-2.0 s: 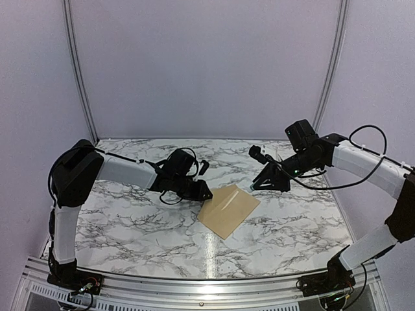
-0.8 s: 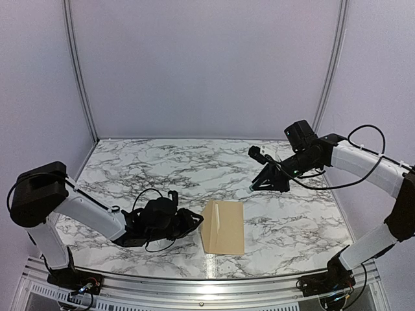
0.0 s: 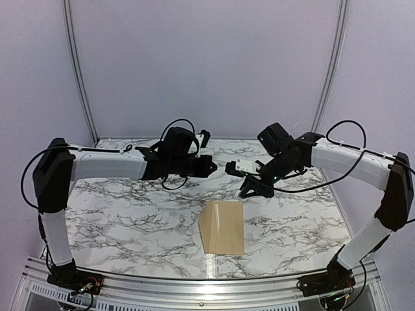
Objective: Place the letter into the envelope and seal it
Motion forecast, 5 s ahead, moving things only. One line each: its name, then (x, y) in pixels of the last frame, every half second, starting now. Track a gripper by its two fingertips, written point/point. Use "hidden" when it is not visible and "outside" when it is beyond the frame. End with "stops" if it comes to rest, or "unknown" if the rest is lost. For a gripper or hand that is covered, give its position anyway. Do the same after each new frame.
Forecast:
green and white glue stick: (244, 192) (240, 200) (234, 209) (228, 216) (227, 218) (226, 220) (227, 221) stops
robot's left gripper: (215, 167)/(215, 167) (218, 200)/(218, 200) (220, 202)/(220, 202) stops
robot's right gripper: (242, 195)/(242, 192) (237, 201)/(237, 198) (230, 210)/(230, 207) (226, 218)/(226, 216) (225, 220)/(225, 217) (224, 225)/(224, 222) (225, 226)/(225, 223) (226, 225)/(226, 222) (227, 221)/(227, 218) (228, 223)/(227, 220) (229, 228)/(229, 225)

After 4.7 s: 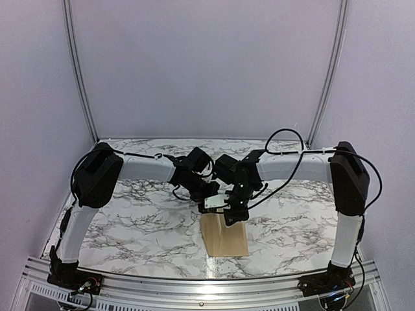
green and white glue stick: (230, 220) (230, 222) (230, 221) (230, 214) (231, 217) (232, 221) (232, 216) (239, 197) (248, 178) (253, 164) (259, 151)
robot's left gripper: (218, 203)/(218, 203) (218, 203)/(218, 203) (218, 203)/(218, 203) (217, 202)/(217, 202) (217, 202)/(217, 202) (217, 202)/(217, 202) (217, 202)/(217, 202) (217, 193)/(217, 193) (200, 132)/(210, 135) (221, 135)/(230, 142) (243, 146)/(249, 150)
robot's right gripper: (229, 225)/(229, 222) (229, 228)/(229, 225) (230, 224)/(230, 221) (230, 215)/(230, 212) (230, 221)/(230, 218) (230, 226)/(230, 223) (232, 226)/(231, 223) (236, 199)/(235, 195) (254, 163)/(254, 161) (259, 145)/(259, 144) (258, 147)/(257, 147)

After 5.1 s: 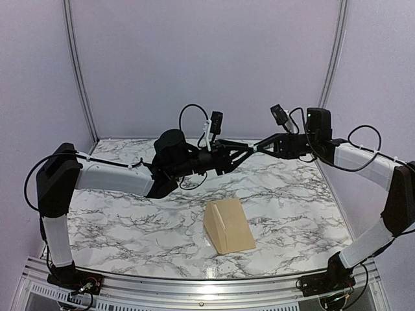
green and white glue stick: (261, 147) (262, 148) (258, 154) (244, 165) (244, 168) (241, 166) (240, 153) (243, 147) (244, 148) (223, 161) (197, 196)
robot's left gripper: (247, 147)/(252, 151) (251, 150)/(252, 151) (247, 155)/(248, 155) (233, 165)/(235, 165) (233, 167)/(234, 166) (229, 165)/(235, 163) (225, 149)/(234, 153) (238, 146)/(244, 149) (245, 145)/(249, 147) (230, 157)/(233, 158) (179, 204)/(183, 204)
robot's right gripper: (258, 148)/(257, 148) (259, 148)/(257, 148) (268, 130)/(266, 125) (263, 162)/(263, 147) (251, 183)/(250, 166) (248, 173)/(248, 169) (244, 160)/(244, 158) (244, 164)/(243, 162) (244, 166)/(243, 164) (251, 173)/(251, 166) (255, 212)/(256, 210)

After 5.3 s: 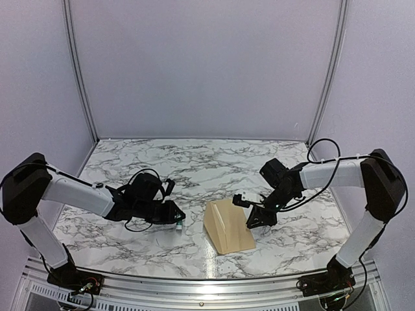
green and white glue stick: (179, 222) (198, 226) (213, 226) (217, 225) (219, 226) (220, 226) (218, 225) (218, 220) (222, 214) stops
robot's left gripper: (180, 217)/(184, 216) (202, 226)/(205, 225) (215, 224)/(218, 223) (220, 225)/(223, 225) (221, 226)/(224, 225) (221, 226)/(224, 225) (220, 224)/(222, 224) (218, 212)/(221, 211) (223, 211)/(226, 210) stops
robot's right gripper: (248, 227)/(249, 225) (247, 232)/(247, 230) (246, 232)/(246, 230) (246, 233)/(246, 231) (235, 213)/(235, 212) (229, 218)/(230, 217) (229, 223)/(229, 222) (229, 223)/(229, 222) stops

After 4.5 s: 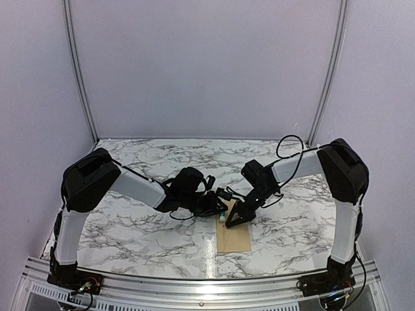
green and white glue stick: (222, 213) (221, 213) (220, 213) (220, 212) (216, 211) (198, 193) (180, 165) (191, 142) (217, 134) (234, 141) (236, 138)
robot's left gripper: (222, 210)/(225, 209) (221, 210)/(224, 209) (221, 210)/(224, 209) (220, 210)/(224, 209) (220, 209)/(223, 208) (198, 196)/(202, 195) (178, 160)/(182, 160) (191, 137)/(194, 137) (226, 137)/(228, 138) (239, 135)/(240, 136) (241, 136)/(242, 137)
robot's right gripper: (227, 226)/(227, 225) (230, 225)/(230, 224) (233, 217)/(233, 216) (229, 216)/(229, 214) (230, 224)/(230, 223) (229, 224)/(230, 223) (230, 222)/(231, 221) (259, 133)/(270, 115) (255, 156)/(256, 146) (238, 163)/(234, 155) (237, 157)/(233, 153)

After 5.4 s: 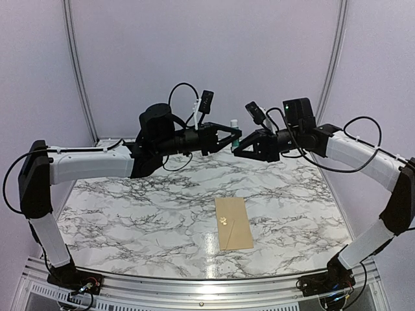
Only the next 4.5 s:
green and white glue stick: (235, 135) (228, 129) (226, 133) (231, 138) (233, 137) (233, 137) (225, 133) (221, 130) stops
robot's left gripper: (239, 133)/(240, 134) (230, 130)/(233, 129) (232, 132)/(233, 133) (235, 136)/(236, 138) (237, 133)/(237, 134) (238, 136)/(238, 137) (228, 128)/(232, 128) (217, 119)/(220, 120) (224, 126)/(226, 128) (226, 125)/(227, 127)
robot's right gripper: (234, 153)/(233, 152) (233, 151)/(238, 145) (246, 152)/(243, 144) (242, 161)/(236, 154) (235, 162)/(229, 157) (232, 158)/(231, 157) (226, 147)/(229, 144) (242, 149)/(240, 140) (229, 157)/(223, 151) (226, 154)/(222, 150)

